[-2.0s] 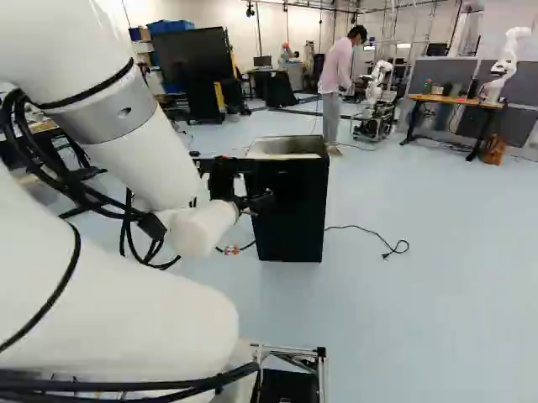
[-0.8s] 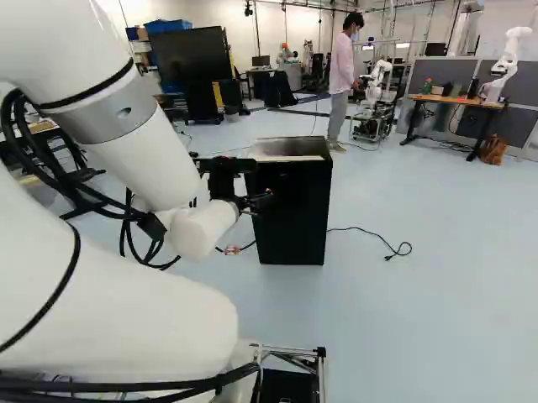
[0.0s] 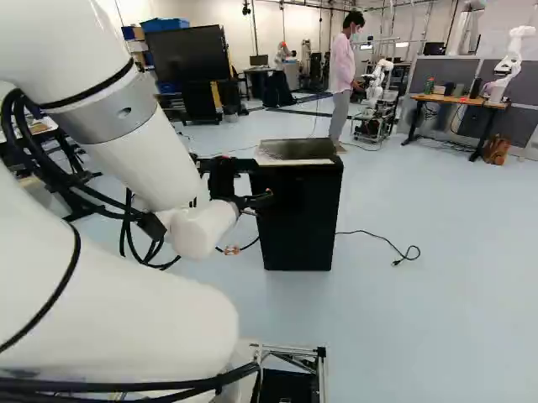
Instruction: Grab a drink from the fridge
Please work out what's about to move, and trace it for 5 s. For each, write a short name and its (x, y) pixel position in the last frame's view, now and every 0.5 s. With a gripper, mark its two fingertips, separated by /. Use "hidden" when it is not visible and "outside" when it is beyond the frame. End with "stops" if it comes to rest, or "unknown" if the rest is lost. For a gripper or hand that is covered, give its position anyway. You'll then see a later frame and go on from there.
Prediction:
black mini fridge door: (297, 216) (303, 219) (309, 222) (314, 225) (317, 229) (324, 231) stops

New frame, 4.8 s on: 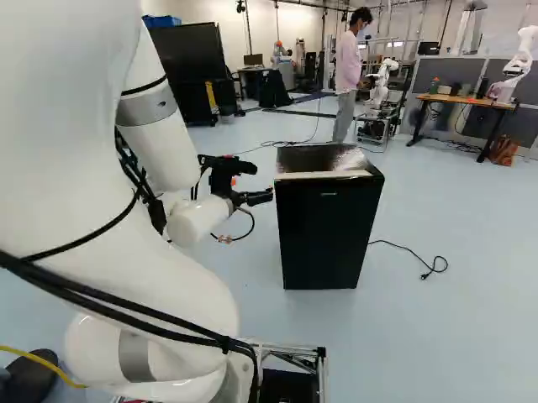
robot gripper: (235, 181)/(272, 190) (240, 180)/(273, 191) (247, 181)/(277, 192) (259, 185)/(286, 196) (265, 184)/(290, 197) (268, 182)/(292, 196) (270, 181)/(294, 195) (273, 180)/(296, 194) (276, 180)/(298, 194) (278, 182)/(301, 197) (279, 187)/(303, 202)

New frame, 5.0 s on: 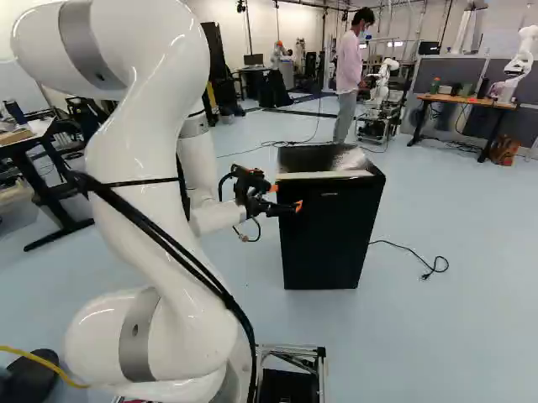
robot gripper: (279, 187)/(303, 202) (275, 190)/(300, 204) (270, 192)/(296, 206) (261, 193)/(288, 205) (255, 192)/(281, 204) (254, 188)/(278, 202) (257, 185)/(280, 198) (262, 182)/(283, 198) (267, 182)/(288, 199) (272, 182)/(291, 199) (275, 181)/(294, 199)

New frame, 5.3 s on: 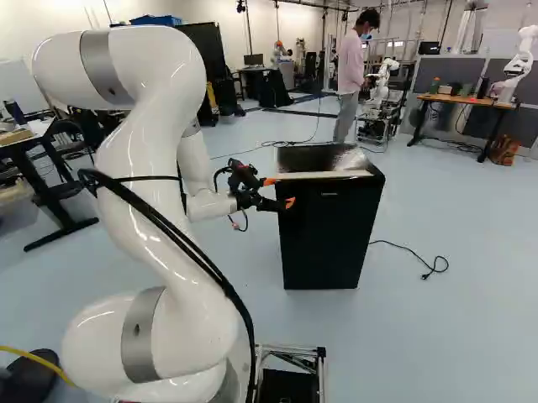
black mini fridge door: (326, 232) (327, 235) (330, 245) (332, 249) (333, 250) (335, 253) (342, 259) (348, 263) (354, 267) (360, 270) (366, 272)
robot gripper: (277, 181)/(295, 199) (281, 183)/(300, 202) (288, 190)/(308, 210) (298, 197)/(317, 219) (305, 205)/(326, 230) (310, 214)/(333, 242) (320, 225)/(341, 257) (334, 235)/(356, 272) (352, 246)/(372, 289) (364, 247)/(383, 292) (376, 246)/(393, 291)

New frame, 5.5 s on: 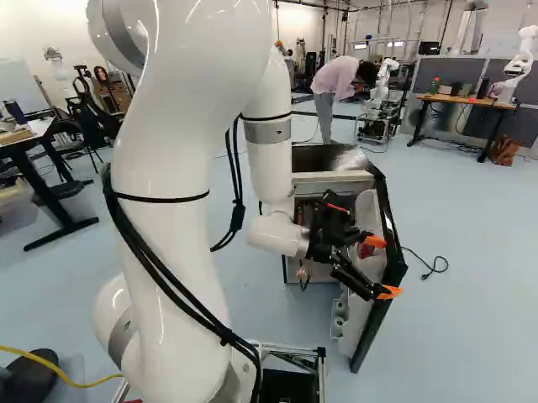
black mini fridge door: (372, 274) (383, 275) (395, 275) (407, 274) (414, 274) stops
robot gripper: (387, 244)/(403, 290) (403, 241)/(417, 286) (418, 236)/(431, 280) (432, 230)/(442, 274) (433, 225)/(446, 268) (415, 222)/(437, 262) (386, 213)/(416, 249) (351, 202)/(389, 235) (318, 205)/(360, 219) (296, 207)/(338, 213) (290, 213)/(331, 218)

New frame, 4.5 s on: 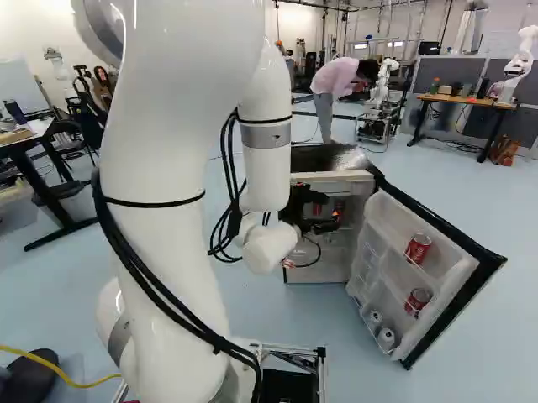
robot gripper: (296, 207)/(338, 213) (290, 213)/(331, 218) (291, 220)/(330, 224) (292, 226)/(330, 230) (294, 228)/(330, 232) (296, 230)/(331, 235) (300, 232)/(333, 237) (305, 231)/(337, 237) (311, 229)/(341, 235) (317, 225)/(345, 232) (319, 222)/(347, 228)

